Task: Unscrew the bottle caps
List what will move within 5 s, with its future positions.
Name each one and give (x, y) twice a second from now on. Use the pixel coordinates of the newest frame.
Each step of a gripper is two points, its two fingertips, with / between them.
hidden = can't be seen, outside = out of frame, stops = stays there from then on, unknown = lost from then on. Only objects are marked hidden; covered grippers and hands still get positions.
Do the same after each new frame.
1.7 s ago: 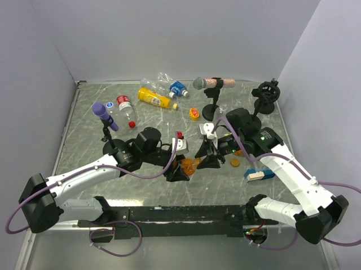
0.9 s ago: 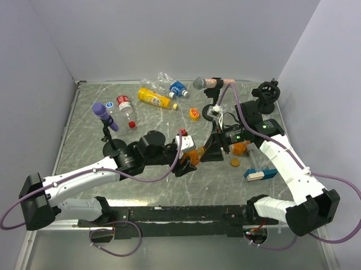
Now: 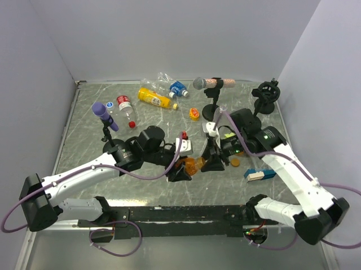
small orange bottle: (190, 165) (191, 161) (193, 160) (195, 159) (195, 158) (194, 163) (194, 165) (194, 166) (196, 167) (199, 166) (201, 165)
orange bottle cap: (201, 162) (202, 157) (203, 155) (204, 153) (204, 152) (204, 159) (205, 162) (203, 162) (205, 162) (208, 161) (210, 161)
robot's left gripper: (190, 164)/(191, 178) (193, 163)/(193, 175) (191, 158)/(194, 172) (192, 154)/(197, 168) (192, 154)/(197, 168) (192, 164)/(194, 177) (194, 165)/(195, 178) (191, 167)/(194, 180) (190, 163)/(195, 176) (194, 161)/(201, 175) (197, 160)/(203, 173)
robot's right gripper: (201, 170)/(200, 161) (203, 168)/(202, 154) (204, 159)/(207, 148) (203, 158)/(205, 155) (203, 157)/(204, 154) (203, 168)/(203, 161) (205, 168)/(204, 158) (206, 163)/(208, 146) (209, 155)/(213, 151) (208, 156)/(212, 154) (207, 158)/(210, 156)

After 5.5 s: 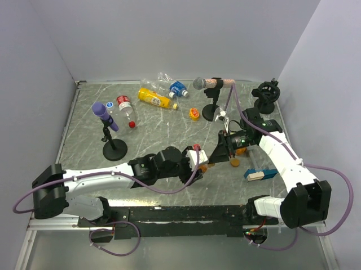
small orange bottle: (201, 167) (195, 173) (187, 170) (182, 170) (179, 170) (180, 171) (189, 173) (199, 175) (202, 175) (205, 173) (221, 158)
orange bottle cap: (211, 163) (209, 166) (210, 160) hidden hidden hidden (236, 173) stops
robot's left gripper: (197, 163)/(202, 176) (194, 173)/(194, 187) (185, 169)/(187, 183) (180, 168)/(183, 182) (179, 168)/(182, 181) (180, 168)/(184, 181) (188, 173)/(191, 186) (199, 174)/(201, 187) (201, 174)/(204, 187) (201, 174)/(204, 187) (190, 157)/(198, 177)
robot's right gripper: (208, 162)/(209, 159) (207, 172)/(206, 163) (211, 163)/(212, 155) (226, 171)/(230, 165) (232, 172)/(237, 167) (231, 177)/(240, 168) (224, 165)/(230, 146) (213, 185)/(206, 164) (209, 184)/(203, 166) (207, 178)/(204, 168) (213, 173)/(213, 164)

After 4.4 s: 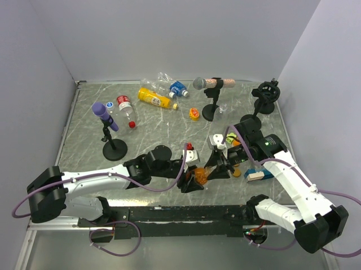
small orange bottle: (202, 175) (218, 161) (242, 143) (263, 139) stops
robot's left gripper: (201, 174)/(204, 187) (193, 159)/(200, 179) (168, 151)/(179, 171) (160, 150)/(172, 169) (159, 151)/(171, 170) (158, 151)/(170, 169) (158, 150)/(170, 169) (152, 137)/(168, 150) (152, 119)/(170, 123) (149, 115)/(167, 115) (153, 102)/(170, 98)
robot's right gripper: (207, 178)/(204, 168) (211, 174)/(210, 165) (251, 144)/(257, 136) (269, 139)/(277, 134) (266, 138)/(273, 136) (264, 139)/(274, 135) (266, 132)/(283, 126) (248, 135)/(265, 124) (228, 152)/(235, 137) stops

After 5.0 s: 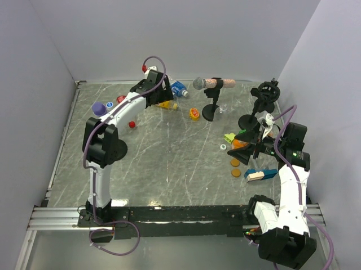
clear bottle with blue label: (173, 85) (173, 85) (173, 85) (173, 85) (173, 85) (173, 85) (173, 84) (171, 85) (168, 87) (165, 88) (164, 80)
yellow bottle: (156, 98) (156, 98) (156, 98) (156, 98) (156, 98) (156, 98) (156, 99) (155, 100) (153, 103) (150, 107) (150, 107)
clear unlabelled bottle with white cap: hidden hidden (157, 88) (157, 88) (157, 88) (157, 88) (156, 88) (155, 89) (153, 92) (151, 94) (154, 91)
robot's left gripper: (153, 102)/(170, 98) (163, 95)/(177, 90) (179, 100)/(188, 94) (183, 98)/(190, 92) (184, 96)/(190, 89) (183, 99)/(189, 93) (183, 98)/(187, 93) (183, 98)/(185, 94) (178, 104)/(180, 100) (177, 102)/(180, 98) (175, 97)/(178, 93)

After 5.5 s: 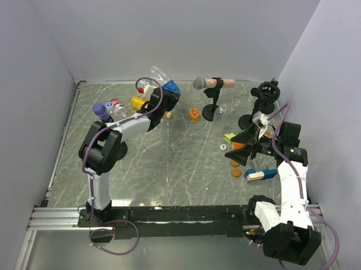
clear bottle with blue label: (166, 82) (171, 78) (176, 77) (168, 80) (157, 100) (180, 138) (207, 166) (213, 164) (214, 163) (212, 165) (215, 166)
robot's left gripper: (176, 99)/(179, 95) (182, 94)/(185, 90) (184, 93)/(187, 89) (176, 105)/(180, 102) (150, 121)/(155, 121) (165, 162)/(168, 167) (181, 168)/(182, 175) (181, 167)/(182, 173) (183, 163)/(183, 170) (175, 149)/(183, 173) (172, 156)/(180, 181)
robot's right gripper: (225, 153)/(231, 139) (225, 153)/(230, 139) (225, 154)/(230, 139) (225, 154)/(230, 139) (224, 160)/(229, 143) (220, 151)/(222, 130) (216, 162)/(214, 140) (209, 172)/(204, 154) (203, 173)/(201, 164) (202, 171)/(201, 167) (211, 171)/(209, 165)

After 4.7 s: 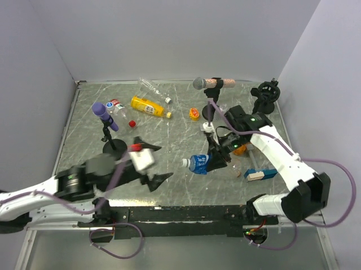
clear bottle with blue label: (211, 165) (217, 167) (221, 168) stops
robot's left gripper: (162, 149)/(173, 172) (187, 159)/(193, 183) (193, 154)/(196, 174) (197, 162)/(198, 169) (196, 161)/(198, 165) (195, 158)/(198, 157) (178, 153)/(189, 159) (185, 150)/(187, 173) (194, 153)/(193, 169) (198, 160)/(198, 166) (197, 161)/(199, 164)
robot's right gripper: (206, 170)/(205, 165) (212, 170)/(210, 164) (213, 173)/(211, 167) (213, 173)/(211, 167) (212, 172)/(211, 167) (212, 168)/(212, 162) (213, 167)/(212, 161) (213, 170)/(212, 164) stops

